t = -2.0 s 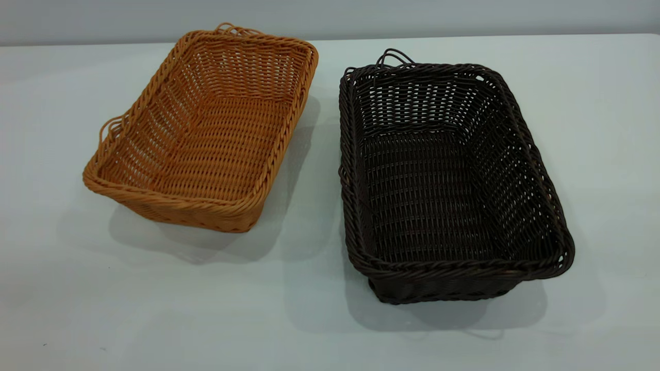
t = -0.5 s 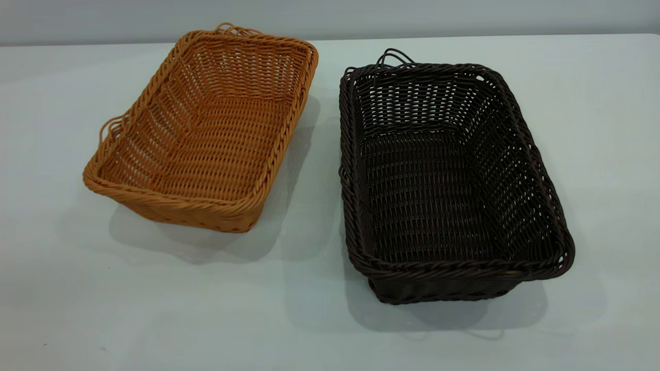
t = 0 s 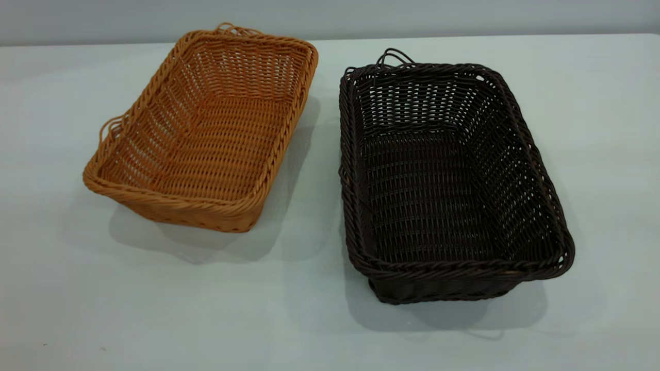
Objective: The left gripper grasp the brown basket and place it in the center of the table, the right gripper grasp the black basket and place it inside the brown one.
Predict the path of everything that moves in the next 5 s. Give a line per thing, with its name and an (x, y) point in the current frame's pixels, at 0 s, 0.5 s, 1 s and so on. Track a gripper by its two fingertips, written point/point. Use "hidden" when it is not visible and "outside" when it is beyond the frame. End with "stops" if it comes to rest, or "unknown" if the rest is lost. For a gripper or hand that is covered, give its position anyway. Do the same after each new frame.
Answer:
brown wicker basket: (206, 132) (206, 132) (206, 132) (206, 132) (206, 132) (206, 132) (206, 132) (206, 132) (210, 131) (232, 148) (280, 167)
black wicker basket: (449, 180) (449, 180) (449, 180) (449, 180) (449, 180) (446, 177) (438, 167) (433, 160) (432, 136) (468, 53) (505, 16)
robot's left gripper: outside outside outside outside outside outside/(9, 33) (108, 84)/(147, 89) (151, 121)/(168, 123) (159, 119)/(164, 120) (203, 106)/(206, 110) (303, 113)/(302, 119)
robot's right gripper: outside (587, 152)/(643, 179) (390, 197)/(432, 261) (408, 246)/(439, 304) (427, 258)/(455, 309) (461, 250)/(485, 292) (453, 234)/(475, 276) (469, 244)/(479, 263) (499, 204)/(502, 211) (554, 84)/(558, 90) (627, 14)/(632, 19)

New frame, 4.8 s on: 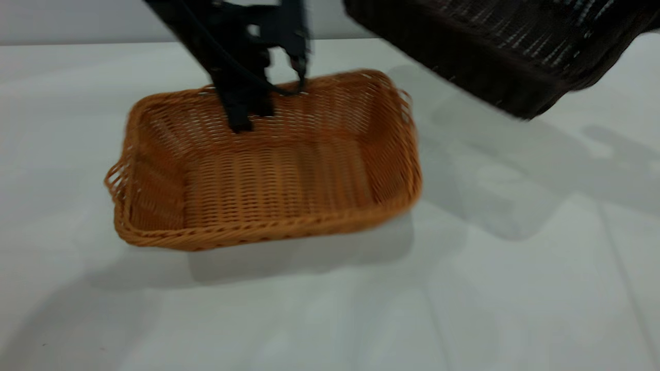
brown wicker basket: (268, 162) (293, 174) (300, 177) (302, 179) (305, 180) (312, 180) (320, 179) (329, 178) stops
black wicker basket: (500, 19) (510, 13) (547, 5) (431, 59) (316, 113) (300, 131) (314, 138) (328, 144) (332, 147) stops
robot's left gripper: (272, 106)/(272, 112) (309, 116)/(308, 125) (307, 53)/(305, 89) outside outside outside outside outside outside outside outside
robot's right gripper: (605, 33)/(610, 38) (629, 15)/(635, 20) outside (486, 81)/(492, 85) (420, 119)/(426, 122) (440, 129)/(447, 131) (437, 120)/(475, 127) outside outside outside outside

